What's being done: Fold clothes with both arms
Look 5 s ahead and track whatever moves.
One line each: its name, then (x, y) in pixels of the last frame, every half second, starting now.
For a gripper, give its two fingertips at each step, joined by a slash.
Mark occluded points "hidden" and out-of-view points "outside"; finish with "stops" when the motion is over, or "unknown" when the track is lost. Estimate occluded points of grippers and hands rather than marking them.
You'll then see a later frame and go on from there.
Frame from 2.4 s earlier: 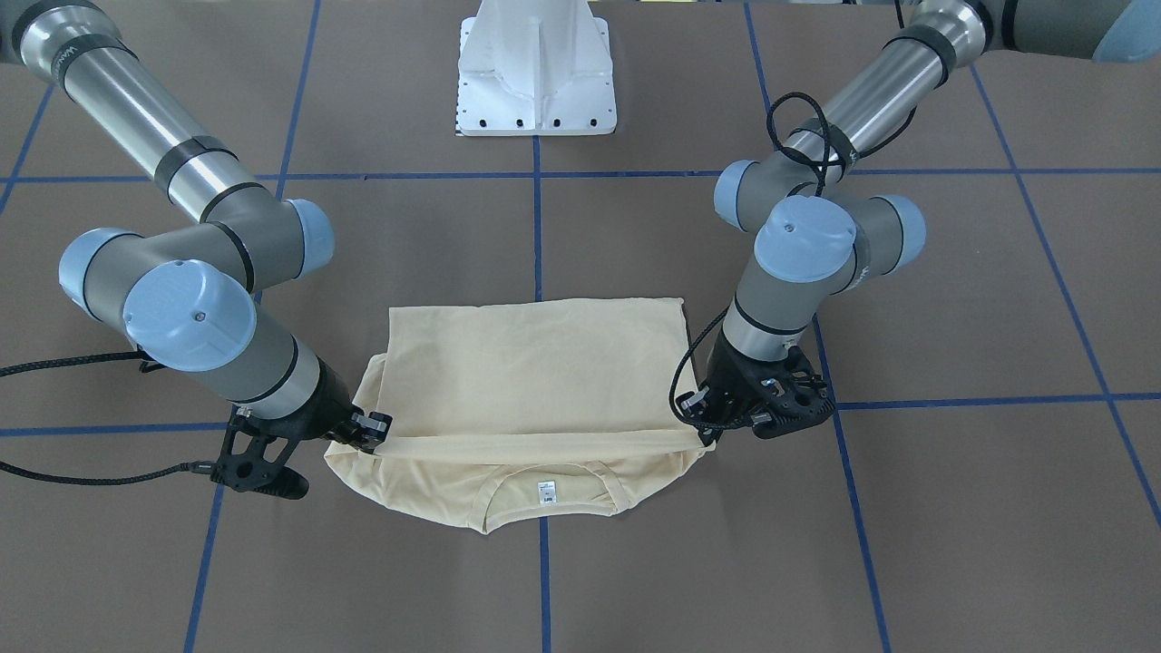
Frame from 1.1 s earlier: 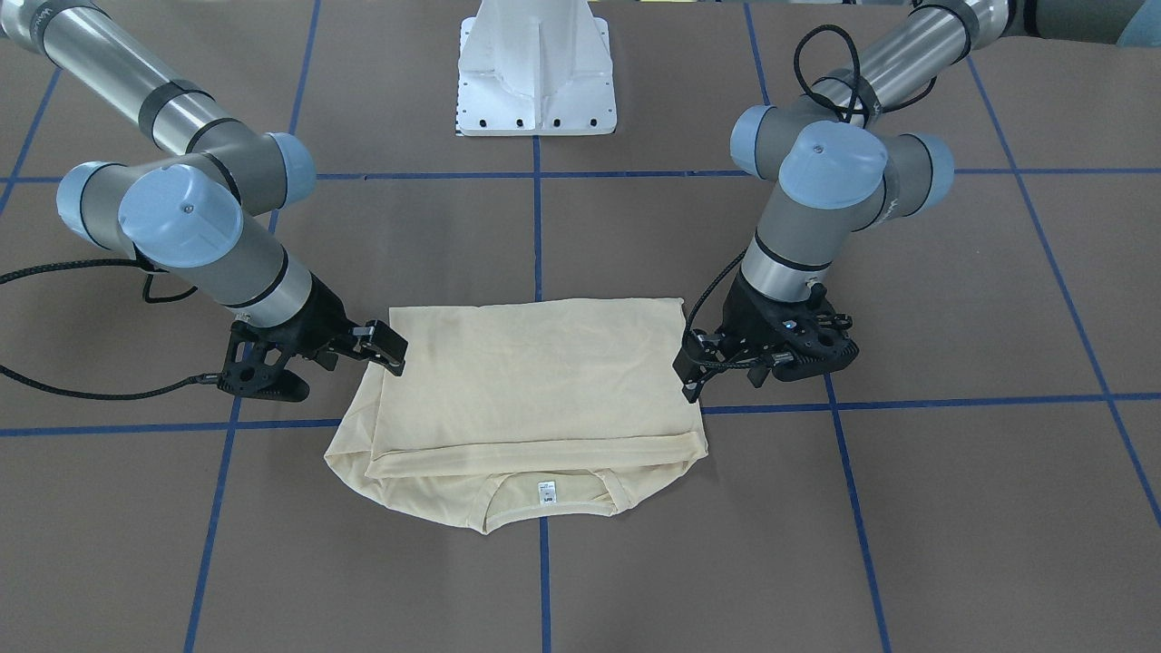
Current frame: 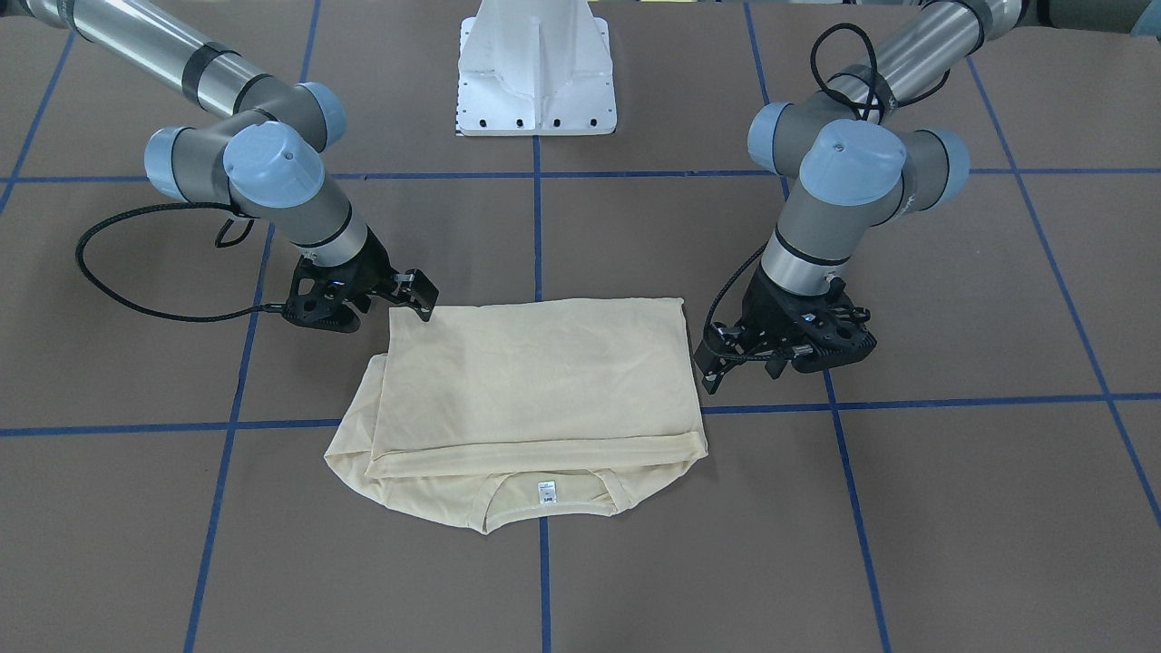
cream T-shirt: (528, 406) (528, 406) (528, 406) (528, 406) (528, 406) (528, 406) (526, 405) (524, 405) (484, 377) (440, 346) (407, 305)
robot's right gripper: (426, 317)/(370, 309) (424, 314)/(373, 307) (408, 302)/(399, 301) (402, 301)/(402, 301) (407, 314)/(386, 310) (411, 326)/(386, 322) (413, 330)/(390, 325) (395, 324)/(394, 324) (368, 304)/(366, 303) (324, 260)/(323, 260) (318, 193)/(317, 193)

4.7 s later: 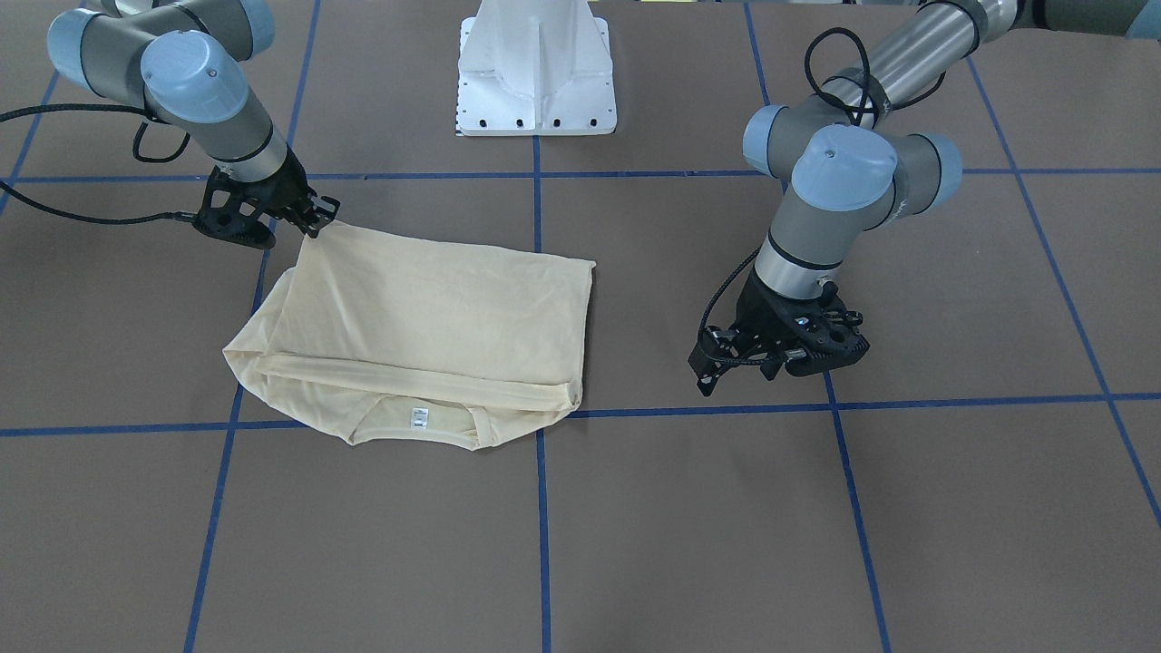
cream T-shirt: (423, 334) (397, 288) (388, 264) (391, 255) stops
robot's left gripper: (763, 378)/(705, 391) (764, 377)/(705, 391) (765, 376)/(707, 390) (746, 356)/(688, 366) (647, 256)/(595, 266) (593, 205)/(549, 222) (587, 221)/(545, 240) (577, 229)/(536, 247) (575, 238)/(534, 256) (574, 241)/(536, 258) (566, 247)/(536, 260)
robot's right gripper: (316, 233)/(314, 233) (329, 167)/(328, 167) (349, 124)/(347, 123) (364, 139)/(337, 127) (377, 196)/(323, 179) (364, 229)/(302, 221) (356, 235)/(293, 229) stops

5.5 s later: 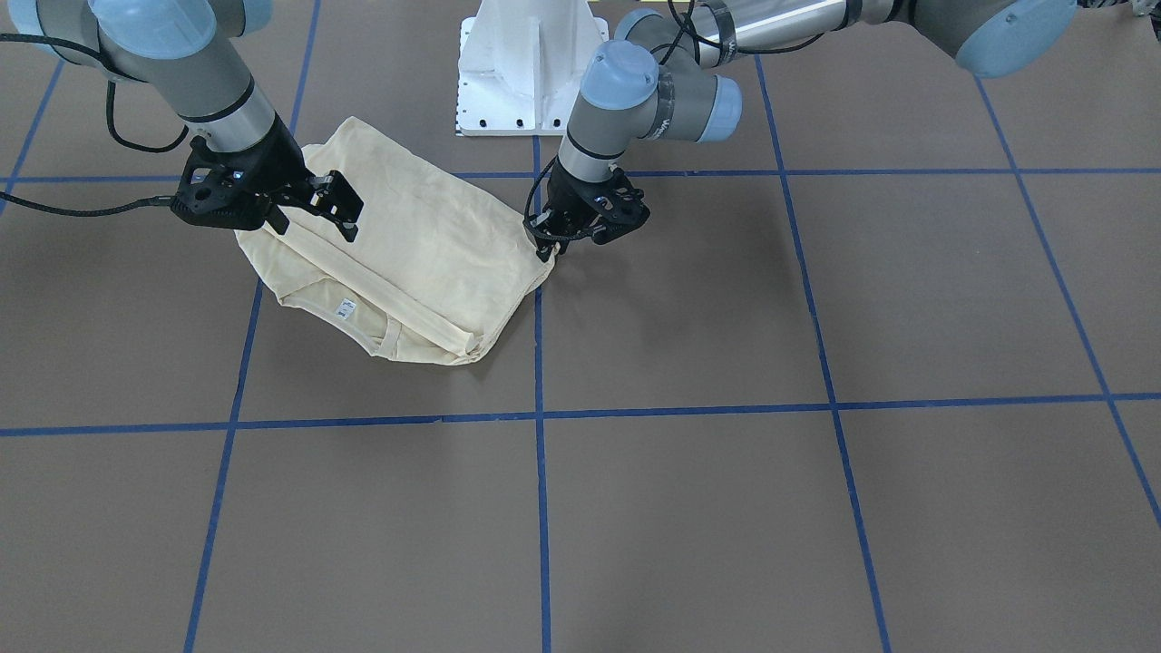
cream T-shirt: (394, 247) (413, 262) (433, 278) (453, 294) (479, 330) (503, 364) (505, 372) (508, 379) stops
robot's left gripper: (557, 251)/(539, 260) (542, 254)/(540, 255) (565, 293)/(563, 294) (591, 346)/(589, 347) (615, 421)/(613, 423) (608, 475)/(606, 476) (583, 503)/(581, 505) (614, 504)/(574, 525) (669, 463)/(611, 487) (730, 394)/(673, 405) (742, 382)/(687, 393)
robot's right gripper: (352, 237)/(288, 231) (349, 239)/(286, 232) (339, 242)/(273, 240) (325, 252)/(257, 250) (319, 262)/(251, 258) (317, 264)/(250, 260) (316, 266)/(249, 262) (319, 267)/(252, 263) (383, 275)/(314, 275) (457, 283)/(390, 291) (484, 260)/(423, 275)

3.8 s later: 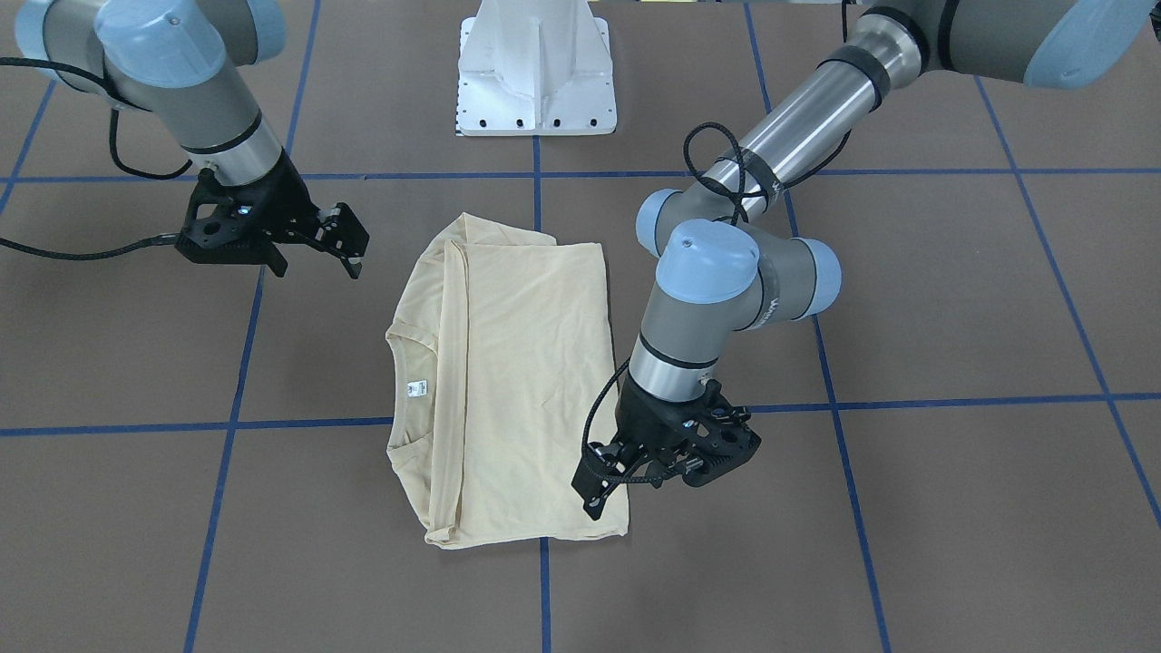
robot's left gripper: (650, 485)/(593, 513) (717, 412)/(660, 427) (739, 383)/(683, 393) stops
robot's right gripper: (357, 274)/(288, 273) (436, 282)/(369, 287) (480, 267)/(417, 281) (485, 256)/(426, 273) (477, 259)/(425, 275) (474, 257)/(421, 273) (464, 258)/(412, 273) (441, 266)/(388, 279) (424, 255)/(368, 269) (469, 263)/(416, 279) (476, 278)/(438, 290)

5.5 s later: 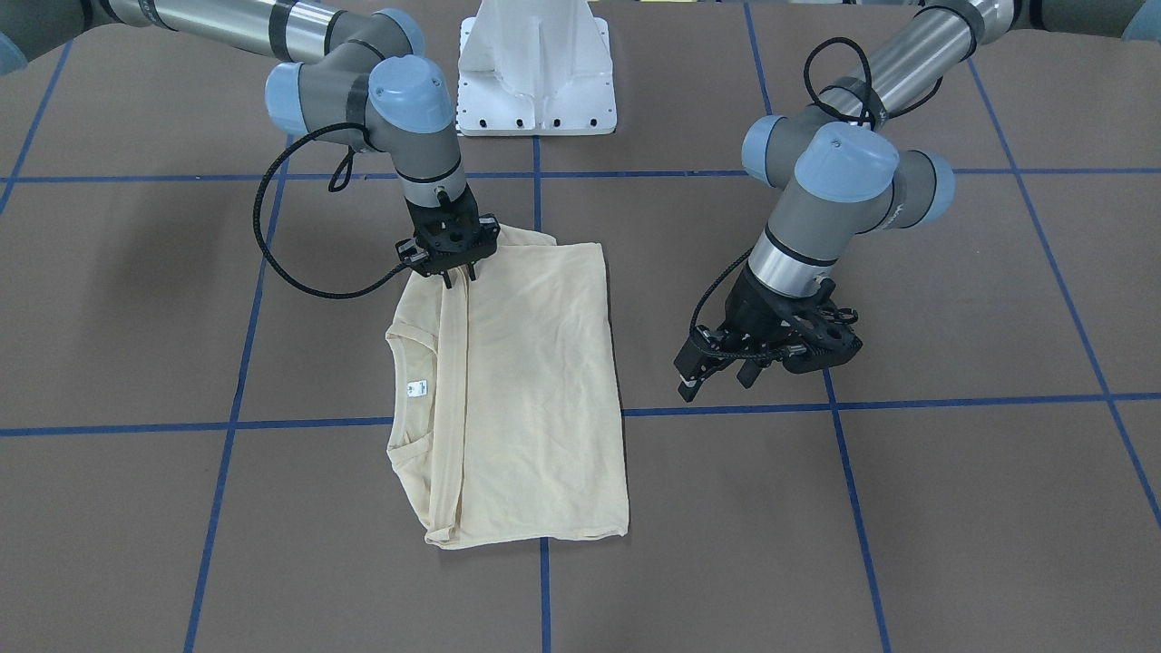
robot's right gripper: (471, 278)/(448, 286) (461, 279)/(450, 282) (439, 274)/(439, 274) (414, 262)/(413, 263) (424, 264)/(386, 272) (449, 306)/(386, 319) (435, 337)/(371, 351) (424, 340)/(361, 353) (408, 348)/(344, 361) (379, 356)/(313, 370) (403, 364)/(334, 381)

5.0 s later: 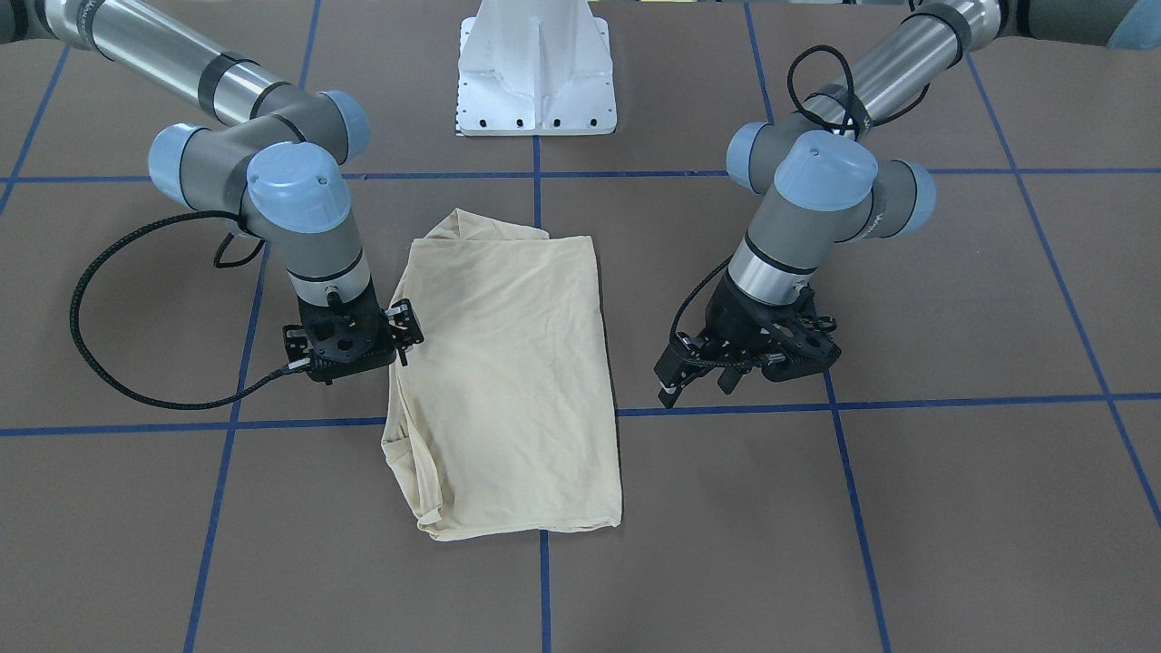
robot's left gripper: (721, 392)/(666, 404) (720, 396)/(664, 407) (722, 401)/(666, 413) (721, 402)/(665, 414) (717, 403)/(660, 414) (717, 403)/(659, 413) (692, 371)/(634, 376) (623, 275)/(571, 278) (589, 219)/(546, 223) (591, 219)/(550, 226) (594, 226)/(554, 234)
robot's right gripper: (401, 363)/(332, 380) (429, 391)/(360, 408) (443, 439)/(373, 457) (441, 458)/(371, 475) (414, 471)/(342, 489) (372, 491)/(297, 512) (381, 447)/(303, 467) (351, 346)/(273, 358) (329, 277)/(255, 285) (333, 268)/(261, 275) (334, 271)/(262, 277)

